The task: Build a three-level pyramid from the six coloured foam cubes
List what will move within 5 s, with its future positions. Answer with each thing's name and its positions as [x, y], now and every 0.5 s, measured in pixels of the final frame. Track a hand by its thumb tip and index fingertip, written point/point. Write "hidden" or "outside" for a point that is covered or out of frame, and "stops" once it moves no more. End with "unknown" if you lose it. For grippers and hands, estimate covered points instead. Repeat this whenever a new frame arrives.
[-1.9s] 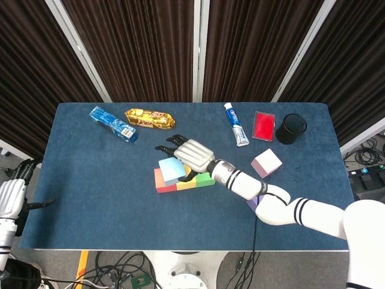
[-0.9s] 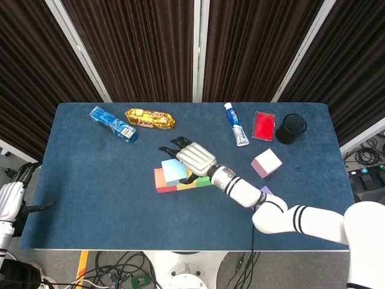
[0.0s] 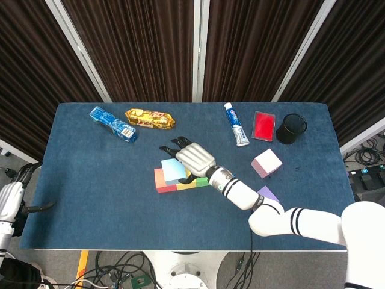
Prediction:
pink foam cube: [266, 163] [266, 163] [266, 163] [266, 163] [266, 163] [266, 163] [266, 163] [263, 162] [246, 158] [222, 158] [200, 167]
left robot hand: [55, 204]/[43, 163] [55, 204]/[43, 164] [55, 204]/[42, 164] [55, 203]/[42, 162] [61, 201]/[49, 161] [69, 200]/[57, 160] [71, 198]/[58, 158] [73, 197]/[60, 157] [71, 198]/[57, 158] [65, 200]/[50, 160] [58, 202]/[43, 161]
right robot hand: [179, 181]/[159, 148] [177, 181]/[158, 149] [181, 182]/[160, 148] [184, 180]/[163, 143] [238, 170]/[218, 133] [273, 173]/[252, 139] [274, 175]/[253, 143] [269, 174]/[248, 140] [251, 169]/[231, 131] [224, 169]/[206, 130] [201, 178]/[182, 142]

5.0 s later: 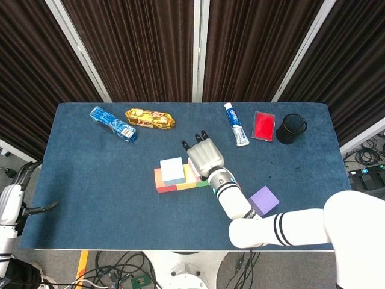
left robot hand: [58, 202]/[43, 161] [58, 203]/[43, 163] [59, 204]/[44, 164] [61, 204]/[46, 163] [64, 202]/[49, 162] [64, 202]/[49, 162] [64, 202]/[50, 162] [64, 203]/[50, 163] [63, 204]/[49, 163] stops
right robot hand: [201, 178]/[182, 142] [200, 178]/[181, 141] [200, 178]/[183, 141] [199, 176]/[185, 137] [206, 175]/[192, 137] [204, 175]/[189, 138] [202, 173]/[188, 135] [201, 176]/[187, 138] [199, 176]/[186, 138] stops

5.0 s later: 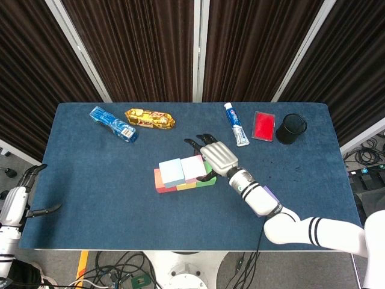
left robot hand: [61, 205]/[47, 165] [61, 205]/[46, 166] [60, 205]/[46, 166] [58, 204]/[44, 165] [56, 206]/[40, 165] [53, 205]/[37, 166] [53, 205]/[37, 166] [54, 206]/[37, 166] [53, 205]/[37, 166] [53, 205]/[36, 166] [61, 204]/[45, 163]
right robot hand: [197, 178]/[184, 140] [196, 179]/[185, 140] [198, 179]/[186, 141] [197, 181]/[183, 140] [179, 183]/[160, 145] [170, 181]/[151, 143] [169, 180]/[151, 142] [170, 180]/[151, 142] [171, 182]/[152, 145] [170, 184]/[150, 144] [241, 175]/[225, 132]

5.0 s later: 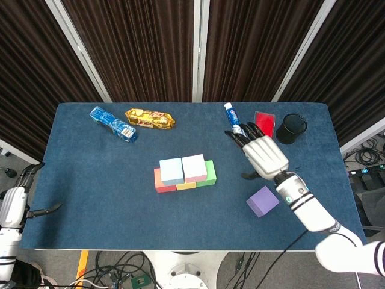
purple foam cube: [263, 201] [263, 201] [260, 199] [244, 184] [212, 165] [176, 165] [181, 161] stops
left robot hand: [61, 204]/[45, 163] [75, 203]/[59, 162] [74, 202]/[58, 161] [72, 202]/[56, 161] [65, 202]/[48, 162] [56, 203]/[37, 163] [54, 202]/[35, 163] stops
right robot hand: [241, 175]/[225, 132] [279, 203]/[255, 169] [270, 208]/[245, 175] [252, 195]/[232, 155] [219, 176]/[201, 132] [182, 175]/[160, 133] [185, 172]/[165, 128] [185, 173]/[165, 131] stops

